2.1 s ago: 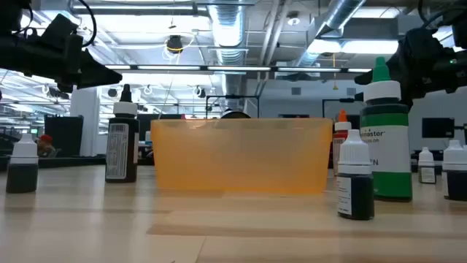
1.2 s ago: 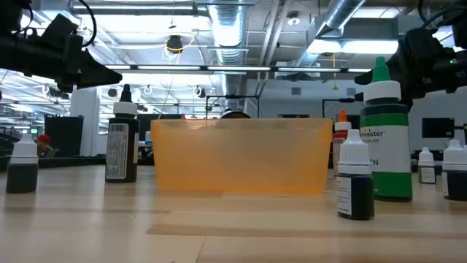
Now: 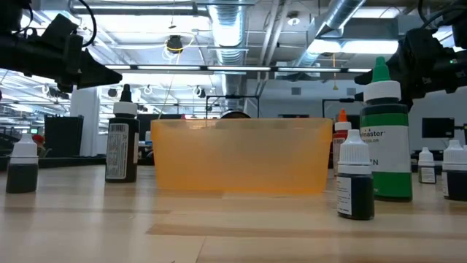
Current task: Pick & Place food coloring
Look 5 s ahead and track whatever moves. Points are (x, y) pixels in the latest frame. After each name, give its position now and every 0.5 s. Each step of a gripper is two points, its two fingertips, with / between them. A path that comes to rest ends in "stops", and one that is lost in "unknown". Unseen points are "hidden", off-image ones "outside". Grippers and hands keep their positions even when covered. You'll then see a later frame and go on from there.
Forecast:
robot's right gripper: (354, 85)/(355, 99) (354, 85)/(355, 99) (354, 85)/(355, 99) (350, 67)/(353, 89) (350, 36)/(353, 50) (359, 68)/(364, 74) (358, 92)/(360, 97) (355, 115)/(348, 114) (350, 136)/(342, 131) (342, 144)/(335, 138) (342, 143)/(335, 138)

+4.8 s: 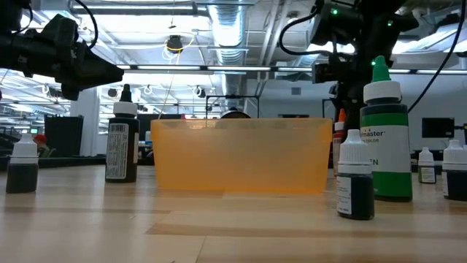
orange food coloring bottle: (342, 145) (341, 145) (341, 138) (311, 83) (288, 63) (265, 43) (242, 23) (265, 44) (280, 62) hidden hidden
robot's right gripper: (343, 144)/(335, 138) (340, 142)/(336, 139) (339, 135)/(336, 132) (307, 74)/(305, 74) outside outside (245, 7)/(249, 22) (268, 36)/(271, 45) (282, 44)/(284, 50) (285, 97)/(285, 96) (281, 121)/(280, 117)

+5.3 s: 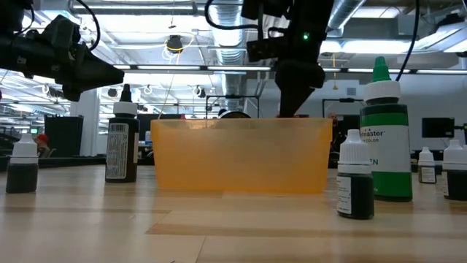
robot's right gripper: (283, 124)/(282, 119) (286, 125)/(285, 120) (286, 105)/(286, 101) (292, 51)/(292, 52) (308, 75)/(309, 76) (319, 93)/(321, 95) (320, 120)/(321, 120) (318, 125)/(320, 124) (311, 120)/(314, 120) (309, 119)/(312, 119) (304, 115)/(308, 115)

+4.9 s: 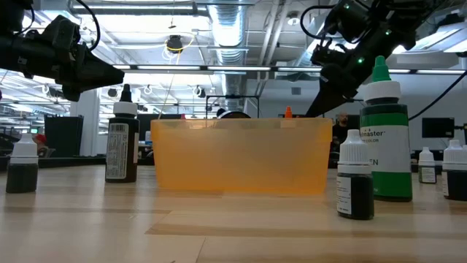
red food coloring bottle: hidden hidden hidden hidden hidden (281, 123) (264, 78) hidden hidden hidden (256, 55)
robot's right gripper: (306, 117)/(310, 117) (304, 115)/(308, 116) (298, 141)/(304, 140) (292, 142)/(299, 141) (294, 141)/(297, 141) (277, 116)/(281, 116) (258, 64)/(259, 69) outside outside (252, 19)/(252, 34) (257, 34)/(261, 41)

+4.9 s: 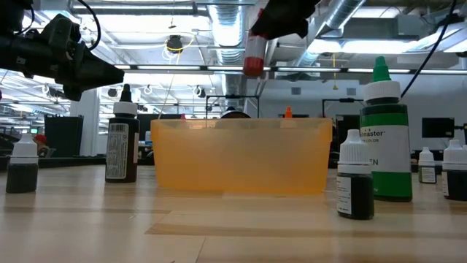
red food coloring bottle: (256, 46) (254, 92) hidden hidden hidden hidden hidden hidden hidden hidden hidden
robot's right gripper: (254, 33)/(258, 41) (250, 76)/(258, 80) (248, 120)/(257, 118) (259, 126)/(267, 123) (258, 127)/(266, 124) (258, 128)/(266, 125) (257, 128)/(267, 125) (256, 128)/(265, 125) (253, 117)/(246, 109) (285, 133)/(265, 125) (287, 131)/(265, 123)

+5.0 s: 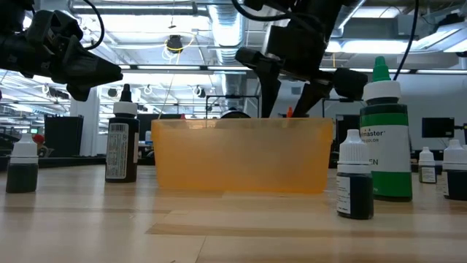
robot's right gripper: (287, 131)/(265, 123) (276, 124)/(257, 119) (280, 142)/(261, 137) (277, 158)/(258, 153) (275, 158)/(257, 153) (274, 169)/(257, 163) (264, 161)/(250, 155) (255, 154)/(249, 152) (260, 156)/(242, 149) (261, 157)/(244, 150) (262, 167)/(244, 160)

